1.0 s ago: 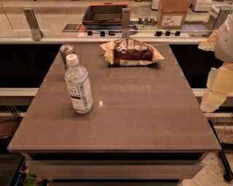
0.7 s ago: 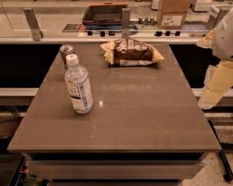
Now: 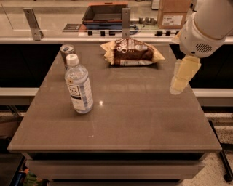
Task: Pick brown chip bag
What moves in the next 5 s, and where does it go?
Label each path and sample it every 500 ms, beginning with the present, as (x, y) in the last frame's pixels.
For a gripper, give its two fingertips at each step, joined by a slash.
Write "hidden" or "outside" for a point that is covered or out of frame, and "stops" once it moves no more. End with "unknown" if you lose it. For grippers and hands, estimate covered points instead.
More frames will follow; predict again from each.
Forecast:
robot gripper with yellow fingers: (174, 93)/(172, 40) (163, 82)/(164, 35) (159, 71)/(162, 27) (152, 66)/(155, 25) (146, 65)/(147, 25) (135, 65)/(134, 27) (126, 64)/(126, 28) (127, 69)/(127, 35) (128, 70)/(128, 40) (127, 65)/(128, 45) (127, 60)/(128, 49)

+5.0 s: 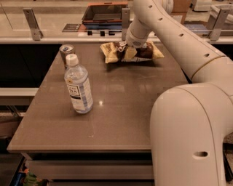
brown chip bag: (131, 52) (131, 52) (131, 52) (131, 52) (131, 52) (131, 52) (131, 52) (131, 52) (131, 52) (131, 50) (131, 46)
robot gripper with yellow fingers: (127, 60)/(128, 49) (127, 58)/(127, 51) (127, 58)/(127, 51) (127, 58)/(127, 51) (127, 58)/(127, 51) (127, 58)/(127, 51) (127, 58)/(127, 51) (127, 58)/(127, 51) (127, 58)/(127, 51) (127, 56)/(127, 49) (126, 51)/(127, 44)

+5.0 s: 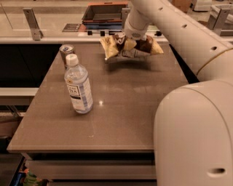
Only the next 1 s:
brown chip bag: (131, 46) (132, 35) (133, 25)
robot gripper with yellow fingers: (126, 51)/(127, 44) (127, 41)/(127, 34) (127, 31)/(128, 24)

